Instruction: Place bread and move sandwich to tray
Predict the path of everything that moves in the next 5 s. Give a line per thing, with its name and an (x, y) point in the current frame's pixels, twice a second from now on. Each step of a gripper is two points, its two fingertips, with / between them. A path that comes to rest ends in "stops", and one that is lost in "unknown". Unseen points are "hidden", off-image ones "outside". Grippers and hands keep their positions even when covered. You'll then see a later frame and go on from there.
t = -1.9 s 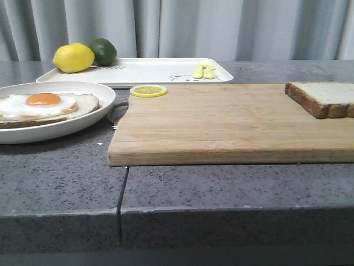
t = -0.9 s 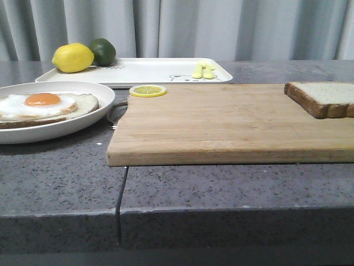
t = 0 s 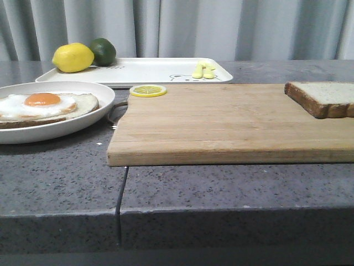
white bread slice: (326, 99) (324, 99) (322, 98) (312, 69) (272, 9) (163, 5) (86, 31) (40, 71) (40, 85) (40, 91) (41, 91)
robot's right gripper: outside outside outside outside outside outside outside/(138, 4) (81, 50)/(87, 58) (80, 74)/(86, 82) (73, 66)/(91, 89) (78, 46)/(104, 78)

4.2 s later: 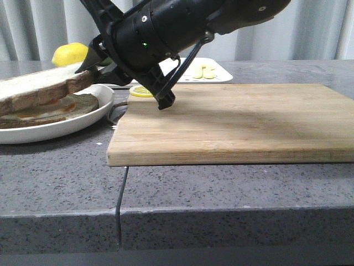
robot's right gripper: (79, 74)/(85, 81) (69, 62)/(95, 93) (84, 7)/(113, 42) outside outside outside outside outside outside outside outside

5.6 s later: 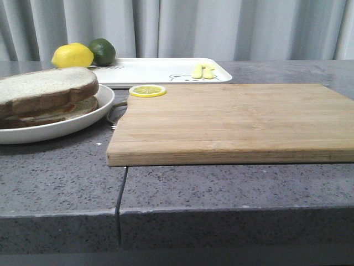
white bread slice: (42, 92) (42, 92) (42, 92) (42, 92) (42, 92) (41, 92) (42, 92) (49, 72) (53, 32) (69, 1) (112, 7)
round white plate: (44, 113) (44, 113) (44, 113) (44, 113) (44, 113) (44, 113) (44, 114) (51, 92) (56, 44) (75, 5) (114, 12)
robot's left gripper: outside outside outside outside outside outside outside outside outside (6, 5)/(7, 4) (88, 22)/(89, 21)

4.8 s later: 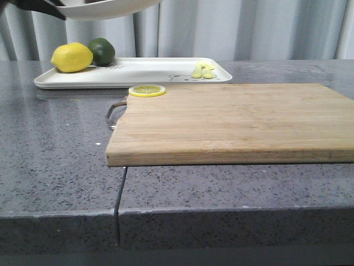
white bread slice: (102, 1) (127, 16) (138, 36) (139, 55) (138, 54) (137, 56) stops
round white plate: (107, 3) (124, 26) (131, 49) (132, 66) (131, 65) (130, 66) (130, 68) stops
robot's left gripper: (67, 14)/(68, 13) (90, 35)/(91, 34) (95, 62)/(96, 61) (96, 75)/(97, 74) (96, 73)/(96, 73) (94, 75)/(94, 75) (94, 76)/(94, 75) (93, 78)/(97, 74) (85, 81)/(96, 71) (55, 18)/(68, 7) outside

